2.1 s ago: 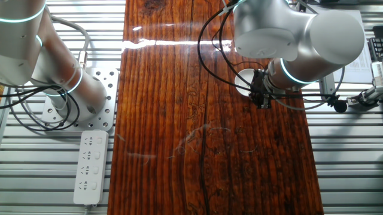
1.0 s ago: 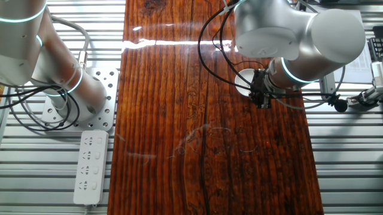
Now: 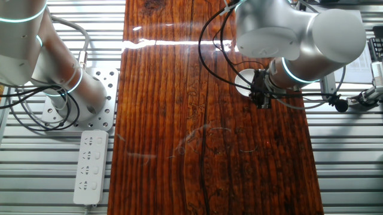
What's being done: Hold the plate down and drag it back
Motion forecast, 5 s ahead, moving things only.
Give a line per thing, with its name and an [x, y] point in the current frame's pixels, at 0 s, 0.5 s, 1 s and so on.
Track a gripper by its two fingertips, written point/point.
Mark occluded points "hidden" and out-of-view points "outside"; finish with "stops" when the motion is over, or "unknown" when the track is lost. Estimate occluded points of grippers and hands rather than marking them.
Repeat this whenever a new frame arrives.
small white plate: [250, 83] [250, 84] [251, 85] [251, 87] [250, 89] [250, 91] [249, 92] [249, 94] stops
gripper: [252, 100]/[252, 101] [252, 101]/[252, 102] [252, 102]/[252, 103] [252, 104]/[252, 105] [252, 106]/[252, 107] [252, 107]/[252, 109] [252, 109]/[252, 110] [251, 111]/[251, 112] stops

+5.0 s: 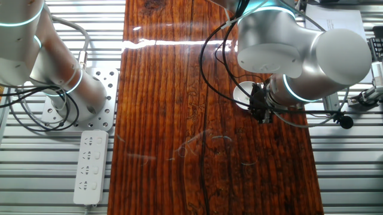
small white plate: [248, 96] [248, 97] [248, 99] [248, 100] [248, 102] [246, 103] [245, 105] [244, 106] [244, 107] [243, 108] [243, 110]
gripper: [251, 112]/[251, 114] [251, 114]/[251, 115] [250, 116]/[251, 117] [250, 117]/[251, 118] [250, 118]/[250, 120] [249, 120]/[249, 121] [247, 122]/[248, 123] [247, 123]/[247, 124] [246, 124]/[247, 125] [246, 125]/[246, 127] [245, 127]/[246, 129]

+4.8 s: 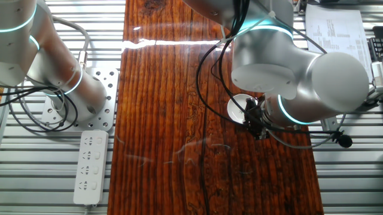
small white plate: [243, 109] [242, 111] [241, 113] [241, 114] [241, 114] [241, 114] [240, 115] [239, 117] [237, 119] [235, 122] [234, 123]
gripper: [245, 127]/[246, 128] [245, 129]/[245, 131] [244, 131]/[244, 132] [244, 131]/[244, 133] [244, 131]/[244, 133] [244, 131]/[244, 133] [243, 133]/[243, 134] [241, 134]/[241, 136] [239, 137]/[239, 138] [237, 140]/[237, 141] [235, 142]/[236, 143]

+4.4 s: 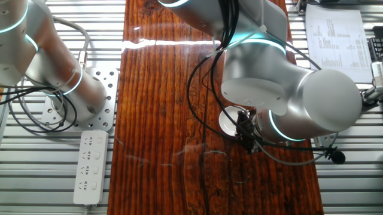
small white plate: [235, 121] [234, 123] [233, 125] [232, 126] stops
gripper: [238, 139]/[238, 140] [236, 141]/[236, 142] [235, 143]/[235, 144] [235, 143]/[235, 144] [235, 143]/[235, 144] [234, 144]/[235, 145] [234, 145]/[235, 146] [234, 145]/[234, 148] [233, 144]/[235, 150] [234, 144]/[236, 150] [243, 144]/[243, 144]

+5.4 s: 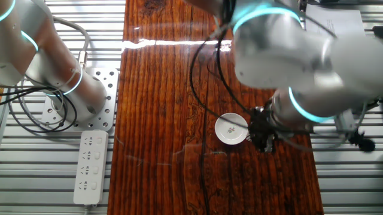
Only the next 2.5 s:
gripper: [251, 140]/[251, 140] [258, 135]/[258, 135] stops

